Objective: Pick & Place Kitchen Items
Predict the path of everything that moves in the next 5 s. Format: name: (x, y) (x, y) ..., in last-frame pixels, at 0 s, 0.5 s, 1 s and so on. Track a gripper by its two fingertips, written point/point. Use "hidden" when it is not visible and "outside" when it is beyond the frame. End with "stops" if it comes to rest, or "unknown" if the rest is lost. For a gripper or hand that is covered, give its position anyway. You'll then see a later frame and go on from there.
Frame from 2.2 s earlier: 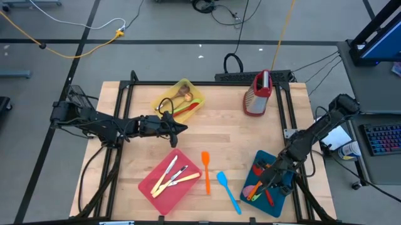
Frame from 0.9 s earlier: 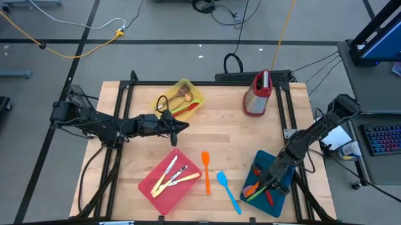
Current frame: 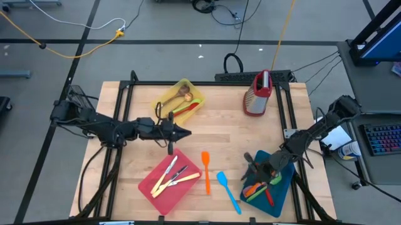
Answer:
pink tray: (170, 181) (170, 181) (170, 181) (170, 181) (170, 181) (170, 181) (169, 181) (165, 184) (162, 182) (161, 176) (160, 170)
cream-handled knife: (164, 175) (164, 175) (164, 175) (164, 175) (164, 175) (164, 175) (163, 175) (159, 177) (155, 176) (154, 172) (152, 169)
cream-handled knife: (170, 182) (170, 182) (170, 182) (170, 182) (170, 182) (170, 182) (169, 182) (164, 184) (161, 182) (160, 177) (158, 172)
cream-handled knife: (181, 181) (181, 181) (181, 181) (181, 181) (181, 181) (181, 181) (181, 181) (176, 181) (173, 178) (171, 173) (170, 168)
robot's left gripper: (192, 132)/(192, 133) (192, 139)/(192, 144) (205, 157)/(204, 163) (213, 158)/(213, 164) (216, 162)/(217, 167) (213, 167)/(214, 172) (196, 160)/(197, 165) (186, 154)/(186, 159) (172, 148)/(174, 153) (159, 145)/(161, 150) (151, 135)/(152, 140)
robot's right gripper: (244, 185)/(242, 182) (230, 160)/(230, 157) (228, 155)/(227, 148) (227, 153)/(227, 145) (227, 152)/(226, 143) (224, 138)/(225, 130) (224, 138)/(225, 130) (224, 138)/(225, 130) (224, 139)/(225, 130) (225, 145)/(224, 136) (225, 147)/(224, 138)

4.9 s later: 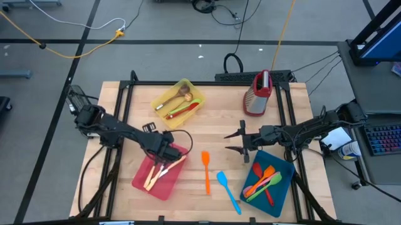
orange silicone spatula: (206, 170) (206, 170) (206, 170) (206, 170) (206, 170) (208, 169) (212, 163) stops
robot's left gripper: (154, 137)/(156, 142) (150, 132)/(153, 137) (197, 152)/(199, 157) (208, 178)/(211, 182) (208, 166)/(211, 169) (205, 168)/(209, 171) (207, 158)/(211, 161) (212, 147)/(214, 150) (213, 144)/(217, 150) (208, 158)/(211, 161) (210, 157)/(210, 157)
robot's right gripper: (225, 147)/(224, 138) (226, 150)/(225, 142) (226, 150)/(224, 141) (226, 150)/(225, 142) (230, 151)/(229, 143) stops

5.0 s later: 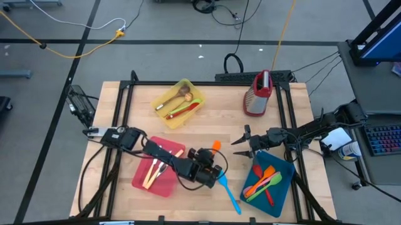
robot's left gripper: (210, 157)/(210, 157) (213, 158)/(213, 158) (210, 160)/(214, 163) (210, 157)/(213, 160) (211, 156)/(214, 160) (207, 156)/(210, 160) (206, 157)/(206, 157) (208, 159)/(208, 159) (209, 160)/(209, 160) (203, 167)/(207, 171) (206, 164)/(206, 164)
robot's right gripper: (233, 153)/(231, 145) (232, 153)/(230, 146) (223, 150)/(223, 143) (217, 146)/(216, 139) (218, 141)/(217, 139) (217, 140)/(217, 140) (215, 140)/(214, 138) stops

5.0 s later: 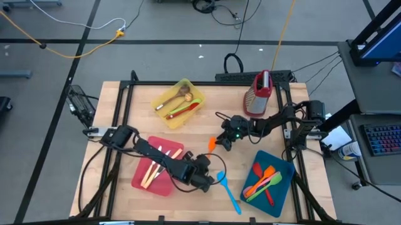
robot's left gripper: (206, 164)/(206, 164) (210, 160)/(210, 161) (204, 172)/(205, 173) (204, 170)/(205, 171) (204, 162)/(205, 163) (199, 165)/(200, 166) (204, 164)/(205, 165) (200, 168)/(201, 169) (202, 167)/(203, 168) (203, 164)/(204, 165) (202, 159)/(206, 163)

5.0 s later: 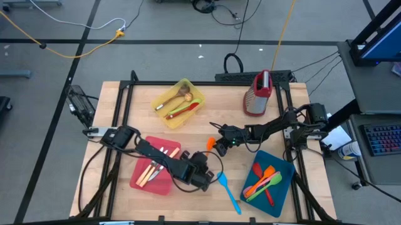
orange silicone spatula: (207, 156) (207, 156) (207, 156) (208, 156) (208, 157) (209, 157) (210, 157) (210, 157) (211, 159) (220, 168) (239, 176)
robot's right gripper: (212, 147)/(215, 143) (210, 146)/(213, 142) (211, 140)/(214, 136) (213, 138)/(215, 134) (212, 144)/(214, 139) (215, 148)/(216, 146) (223, 151)/(223, 149) (223, 154)/(223, 150) (223, 155)/(223, 154) (227, 162)/(227, 162) (240, 172)/(240, 172)

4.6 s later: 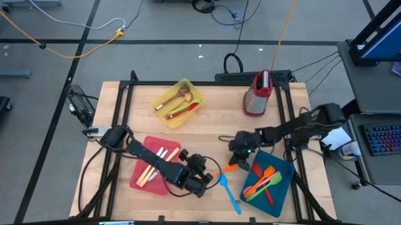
orange silicone spatula: (222, 171) (243, 178) (264, 185) (264, 182) (261, 179) stops
robot's left gripper: (206, 158)/(207, 159) (206, 159)/(207, 160) (206, 159)/(207, 160) (206, 158)/(207, 159) (207, 155)/(208, 156) (208, 158)/(209, 159) (225, 174)/(223, 180) (230, 188)/(227, 196) (232, 193)/(229, 200) (228, 188)/(225, 194) (222, 185)/(222, 185)
robot's right gripper: (229, 165)/(229, 165) (245, 174)/(245, 174) (275, 176)/(275, 176) (276, 164)/(276, 164) (270, 173)/(269, 171) (266, 173)/(263, 170) (256, 169)/(250, 162) (247, 166)/(243, 158) stops

